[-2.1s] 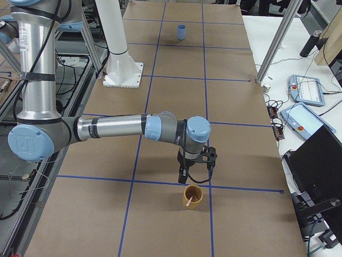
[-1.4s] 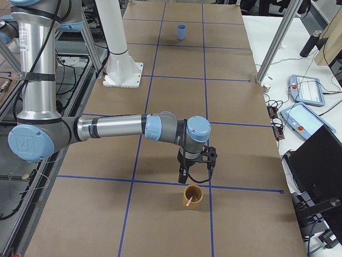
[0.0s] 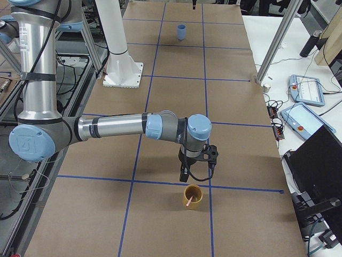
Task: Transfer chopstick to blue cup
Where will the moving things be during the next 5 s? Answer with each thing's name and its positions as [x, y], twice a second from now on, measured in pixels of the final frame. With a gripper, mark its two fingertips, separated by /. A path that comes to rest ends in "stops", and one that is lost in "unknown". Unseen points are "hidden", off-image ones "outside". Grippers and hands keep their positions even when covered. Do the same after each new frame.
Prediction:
blue cup: [182, 32] [182, 32] [182, 32] [182, 32] [182, 32] [185, 32] [189, 31] [198, 38] [200, 55] [200, 67] [198, 69]
robot's left gripper: [194, 6]/[194, 10] [188, 15]/[188, 19] [184, 21]/[184, 25] [183, 23]/[183, 27] [182, 25]/[182, 29] [181, 28]/[181, 29] [185, 26]/[185, 27] [197, 33]/[197, 33] [199, 54]/[199, 54] [197, 64]/[197, 65] [195, 67]/[195, 67]
robot's right gripper: [184, 161]/[182, 179] [183, 163]/[180, 181] [182, 163]/[180, 182] [182, 164]/[180, 183] [183, 165]/[180, 183] [183, 164]/[180, 183] [185, 163]/[182, 182] [184, 163]/[182, 181] [186, 160]/[184, 179] [187, 159]/[186, 177] [193, 156]/[193, 174]

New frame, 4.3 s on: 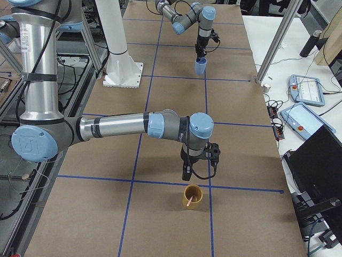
robot's left gripper: [198, 61]/[198, 61] [196, 66]/[196, 67] [195, 67]/[195, 68] [194, 62]/[196, 66] [196, 46]/[199, 52] [197, 37]/[199, 44] stops
robot's right gripper: [186, 160]/[185, 178] [190, 157]/[190, 176] [193, 156]/[194, 174] [192, 157]/[192, 176] [191, 167]/[192, 186] [200, 182]/[207, 202] [193, 190]/[206, 208] [181, 196]/[196, 212] [178, 198]/[193, 213] [181, 203]/[191, 212] [185, 205]/[189, 210]

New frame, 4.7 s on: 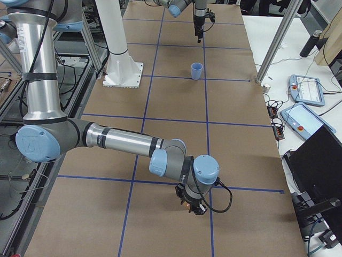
pink chopstick: [190, 201] hidden hidden hidden hidden [197, 192] hidden [227, 116] [216, 79] [206, 67] [195, 56]
yellow-brown cup: [192, 197] [193, 197] [195, 197] [196, 197] [198, 197] stops
robot's left gripper: [196, 37]/[199, 44] [196, 37]/[198, 44] [196, 37]/[198, 43] [196, 37]/[198, 43] [195, 36]/[198, 42] [195, 36]/[198, 42] [194, 34]/[196, 40] [195, 32]/[197, 38] [199, 25]/[200, 31] [201, 16]/[201, 22] [202, 14]/[202, 20]
robot's right gripper: [183, 204]/[190, 211] [186, 207]/[187, 208] [188, 206]/[190, 207] [188, 198]/[190, 199] [184, 198]/[186, 200] [187, 191]/[188, 193] [211, 159]/[213, 161] [219, 114]/[221, 115] [208, 77]/[210, 78] [195, 56]/[196, 57] [187, 53]/[188, 54]

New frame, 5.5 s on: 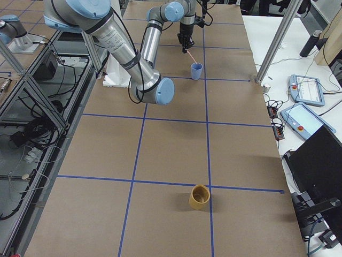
pink chopstick: [191, 57] [192, 60] [191, 64] stops
robot's left gripper: [203, 14]/[203, 20] [203, 14]/[203, 20] [203, 14]/[203, 20] [203, 14]/[203, 20] [203, 13]/[204, 19] [203, 11]/[203, 17] [204, 2]/[203, 8] outside/[198, 0] outside/[193, 1] stops
robot's right gripper: [184, 54]/[185, 54] [183, 57]/[184, 57] [184, 60]/[185, 60] [184, 59]/[187, 62] [188, 52]/[195, 60] [203, 65]/[207, 75] [207, 109]/[210, 124] [202, 142]/[205, 159] [191, 163]/[193, 181] [190, 167]/[190, 185] [190, 166]/[190, 185]

